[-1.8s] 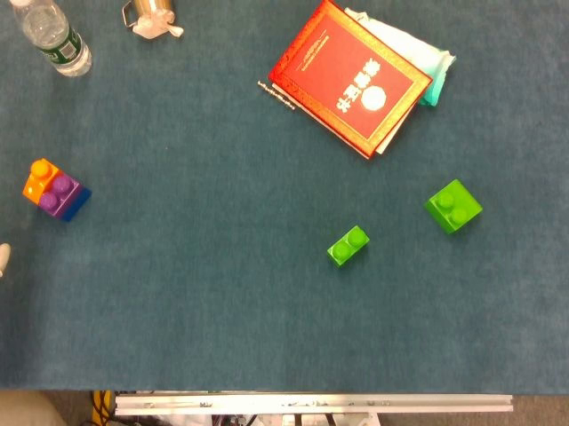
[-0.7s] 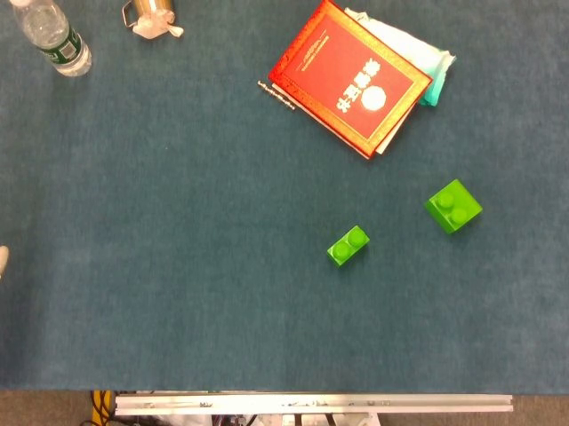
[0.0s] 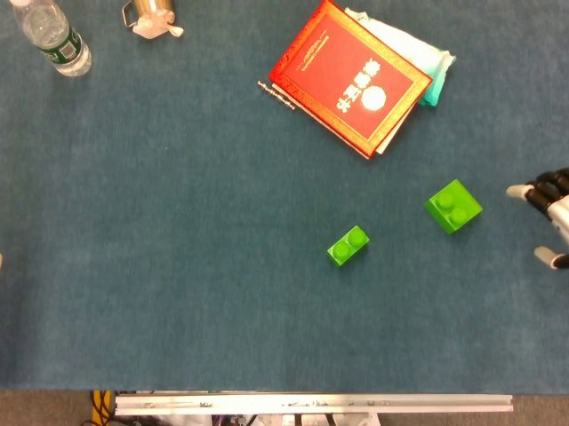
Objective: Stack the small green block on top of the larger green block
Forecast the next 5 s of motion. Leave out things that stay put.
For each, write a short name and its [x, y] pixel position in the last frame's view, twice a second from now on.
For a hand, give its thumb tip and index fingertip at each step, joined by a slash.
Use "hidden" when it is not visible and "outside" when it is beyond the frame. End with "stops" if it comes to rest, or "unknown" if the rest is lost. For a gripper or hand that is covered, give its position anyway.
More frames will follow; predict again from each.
small green block: [348, 246] [348, 246] [348, 246] [348, 246] [348, 246] [348, 246] [348, 246] [348, 246] [348, 246] [349, 244] [378, 220]
large curved green block: [453, 206] [453, 206] [453, 206] [452, 205] [442, 199] [425, 190] stops
right robot hand: [538, 252]/[510, 191] [518, 270]/[482, 208] [522, 273]/[485, 207] [516, 268]/[478, 200] [490, 246]/[451, 180] [465, 225]/[427, 158] [436, 239]/[388, 173] [392, 260]/[333, 209] [367, 261]/[318, 227] [363, 253]/[331, 230] [392, 229]/[369, 206]

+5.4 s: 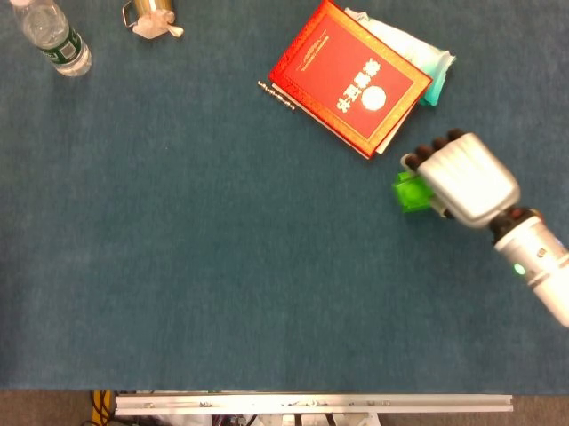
small green block: [415, 189] [438, 191] [437, 193] [435, 193] [435, 192] [433, 191] [432, 191] [431, 193] stops
right robot hand: [432, 201]/[412, 173] [453, 203]/[437, 174] [449, 206]/[437, 176] [446, 206]/[435, 177] [446, 205]/[434, 176] [444, 204]/[433, 176] [443, 205]/[431, 176] [443, 209]/[424, 169] [461, 213]/[427, 139] [533, 184]/[517, 125] outside

